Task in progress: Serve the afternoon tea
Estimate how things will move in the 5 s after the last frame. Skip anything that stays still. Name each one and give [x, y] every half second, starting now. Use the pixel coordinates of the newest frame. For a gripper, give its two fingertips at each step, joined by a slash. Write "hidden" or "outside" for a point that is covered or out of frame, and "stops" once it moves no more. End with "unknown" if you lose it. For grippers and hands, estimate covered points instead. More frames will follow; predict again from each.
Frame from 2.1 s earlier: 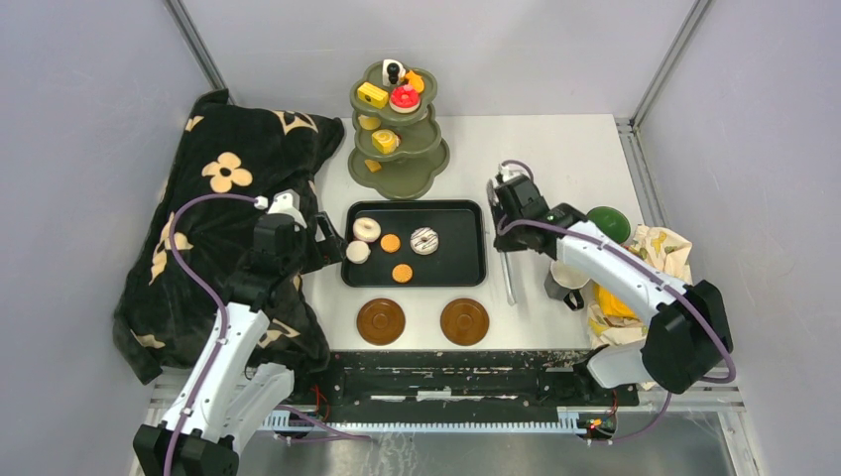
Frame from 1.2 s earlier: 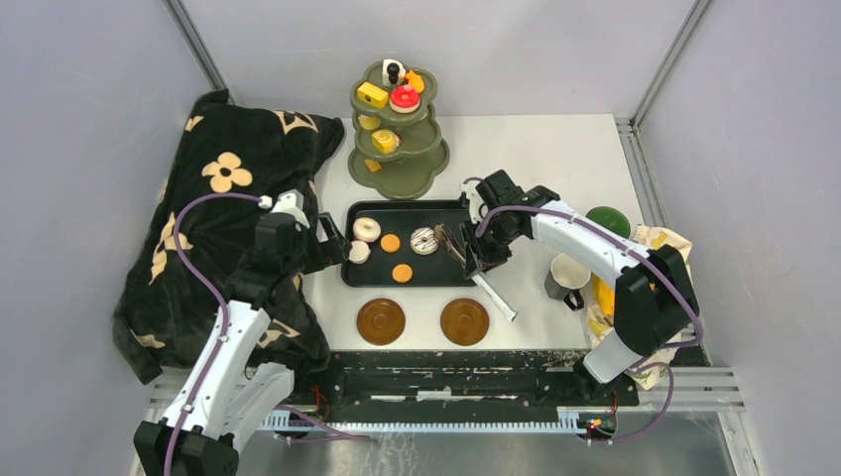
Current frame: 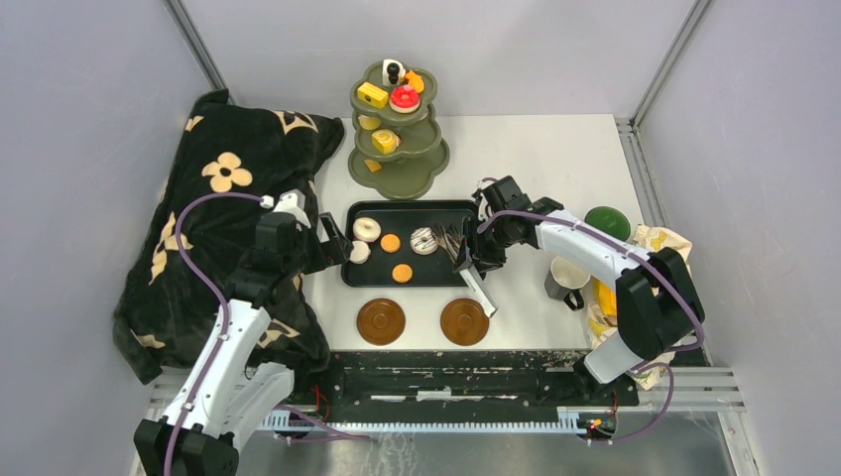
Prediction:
metal tongs: [464, 268] [460, 268] [459, 269] [460, 265] [469, 250] [474, 226] [465, 206] [457, 195] [450, 186] stops
chocolate-striped white donut: [424, 241] [424, 241] [422, 241] [422, 237] [433, 218] [444, 192] [439, 174] [434, 165] [430, 158] stops
robot's right gripper: [455, 269]/[468, 271] [451, 268]/[465, 271] [447, 270]/[460, 274] [450, 266]/[459, 268] [460, 250]/[468, 252] [465, 221]/[473, 224] [457, 205]/[464, 209] [449, 188]/[457, 191] [444, 182]/[450, 186] [442, 182]/[449, 186] [441, 190]/[450, 195]

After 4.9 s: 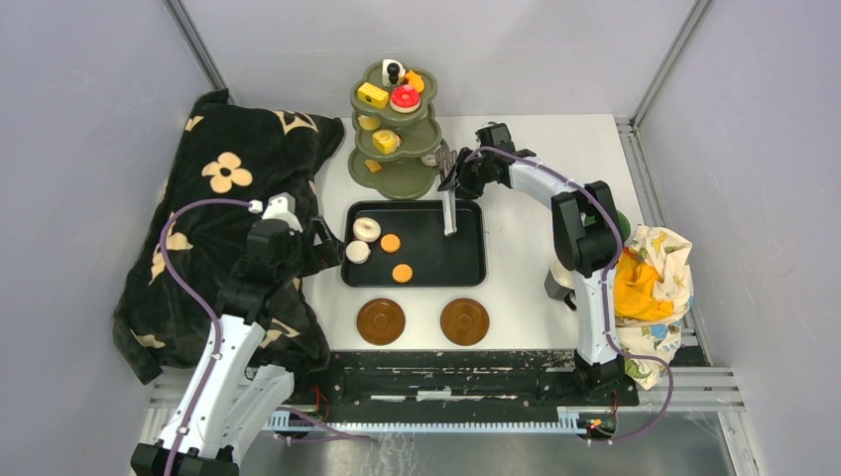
metal tongs: [448, 191] [449, 188] [469, 218] [458, 259] [429, 259] [409, 254] [395, 252] [394, 254] [401, 254] [414, 246] [423, 223]
cream ring donut: [367, 229] [367, 229] [367, 229] [367, 229] [367, 229] [367, 229] [366, 228] [366, 225] [371, 223] [379, 211] [385, 180]
robot's right gripper: [441, 189]/[450, 195] [443, 185]/[452, 191] [460, 217]/[471, 221] [449, 265]/[461, 261] [423, 267]/[434, 260] [394, 252]/[405, 244] [390, 259]/[402, 250] [394, 261]/[402, 254] [398, 261]/[406, 255] [415, 252]/[422, 247] [426, 227]/[432, 221]

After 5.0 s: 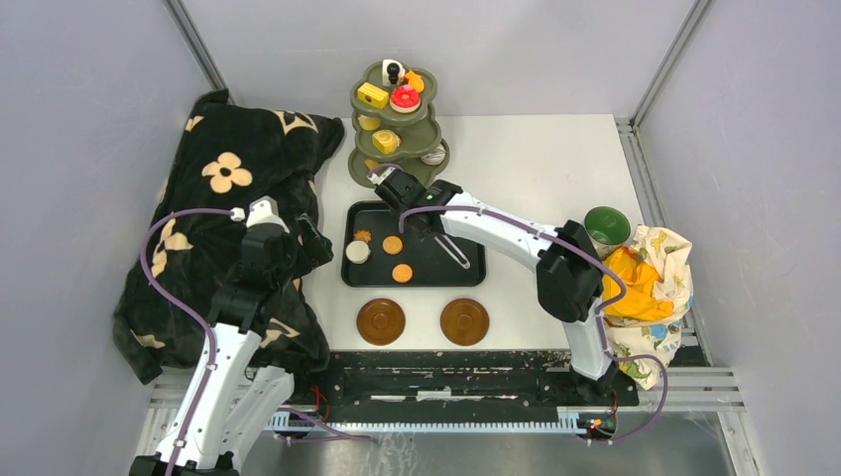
metal tongs: [423, 221] [422, 216] [421, 211] [430, 217] [455, 240] [469, 260] [455, 270] [447, 282] [438, 276] [429, 270] [426, 271]
cream ring donut: [385, 178] hidden hidden hidden hidden [403, 180] stops
robot's left gripper: [294, 258]/[328, 241] [293, 258]/[328, 241] [292, 258]/[326, 241] [290, 260]/[325, 243] [291, 259]/[326, 242] [304, 256]/[338, 241] stops
robot's right gripper: [427, 227]/[433, 221] [424, 210]/[429, 204] [423, 213]/[432, 204] [423, 217]/[434, 207] [448, 243]/[461, 235] [462, 266]/[475, 259] [442, 278]/[454, 271] [440, 292]/[451, 284] [429, 278]/[442, 269] [421, 275]/[434, 266] [417, 278]/[431, 268]

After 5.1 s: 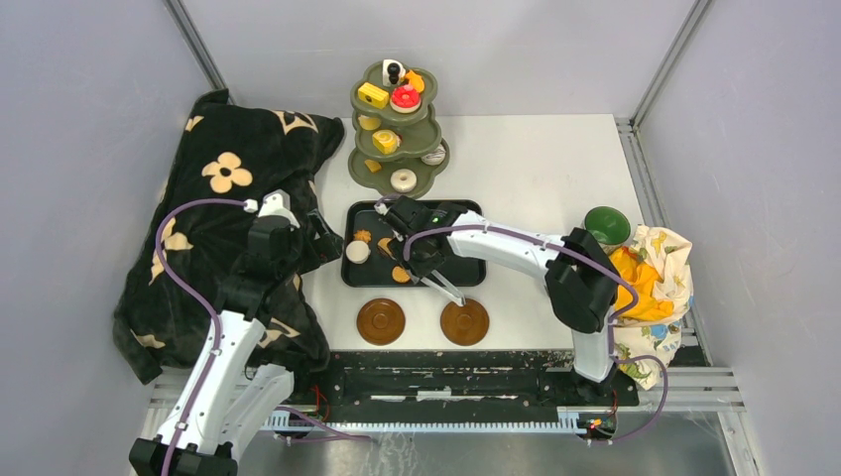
metal tongs: [424, 271] [426, 271] [433, 248] [440, 225] [447, 199] [446, 189] [445, 180] [443, 175] [444, 176] [465, 184] [534, 182]
round orange biscuit: [388, 246] [388, 245] [398, 214] [408, 184] [417, 150] [417, 142] stops
robot's right gripper: [415, 278]/[429, 268] [416, 279]/[429, 267] [417, 274]/[427, 266] [449, 245]/[460, 239] [441, 199]/[453, 194] [443, 195]/[455, 190] [438, 179]/[450, 175] [435, 174]/[448, 169] [435, 176]/[452, 170] [459, 180]/[466, 178] [532, 184]/[538, 185]

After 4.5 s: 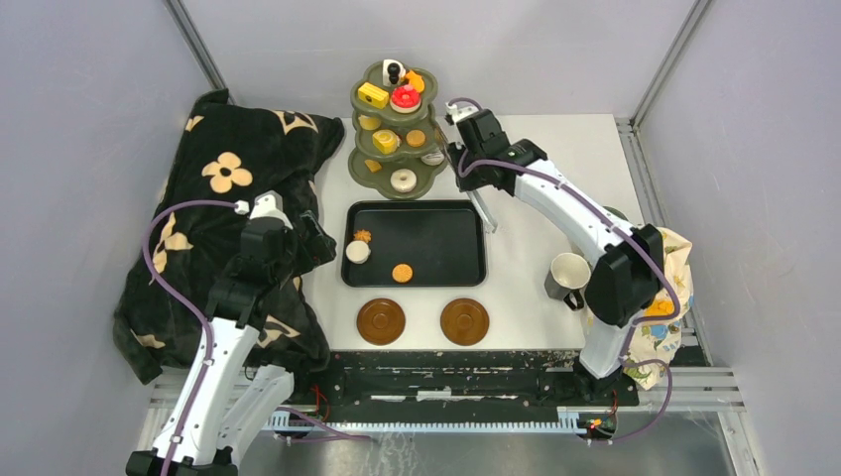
metal tongs: [467, 184] [538, 181] stops
dark mug with white inside: [566, 277] [566, 277] [566, 277] [566, 277] [566, 277] [566, 277] hidden hidden [566, 277] [541, 263] [485, 274]
robot's left gripper: [297, 255]/[332, 241] [298, 255]/[333, 241] [301, 255]/[336, 241] [319, 253]/[355, 243] [378, 272]/[415, 275] [381, 266]/[418, 267] [379, 264]/[416, 265] [380, 265]/[417, 265] [380, 265]/[417, 266] [381, 266]/[418, 267] [326, 227]/[363, 213]
robot's right gripper: [461, 181]/[468, 179] [534, 183]/[539, 184] [532, 177]/[545, 180] [540, 142]/[574, 153] [534, 228]/[575, 233] [548, 278]/[587, 289] [546, 289]/[583, 303] [533, 298]/[566, 311] [554, 301]/[562, 304] [543, 298]/[547, 298] [465, 308]/[468, 305]

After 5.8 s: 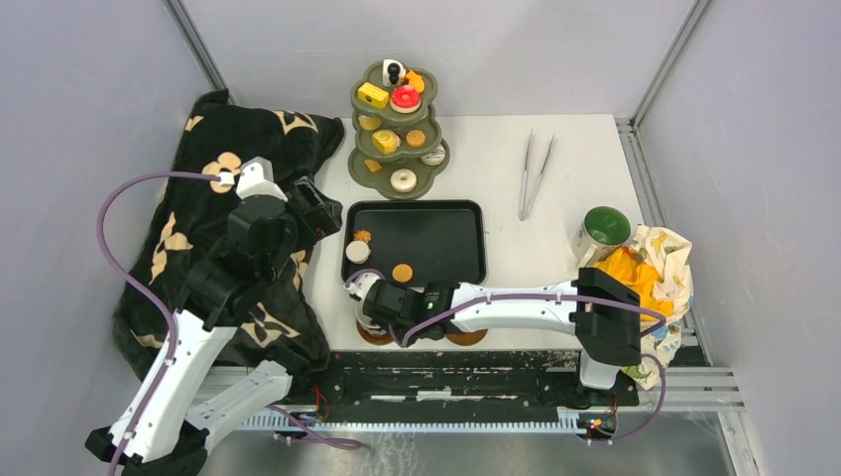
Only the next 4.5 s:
patterned mug with green inside: [602, 234] [602, 234] [602, 234] hidden hidden hidden hidden hidden [519, 243] [483, 287]
robot's left gripper: [302, 221]/[339, 204] [307, 224]/[344, 208] [306, 225]/[343, 210] [307, 225]/[345, 210] [310, 218]/[349, 203] [314, 220]/[352, 208] [319, 224]/[357, 212] [322, 225]/[359, 214] [328, 230]/[366, 220] [333, 229]/[370, 219]
robot's right gripper: [399, 332]/[401, 328] [395, 330]/[398, 326] [401, 331]/[403, 327] [393, 320]/[417, 289] [532, 230]/[575, 233] [563, 245]/[597, 259] [566, 246]/[592, 259] [573, 252]/[577, 254] [520, 265]/[525, 264] [493, 316]/[496, 313]

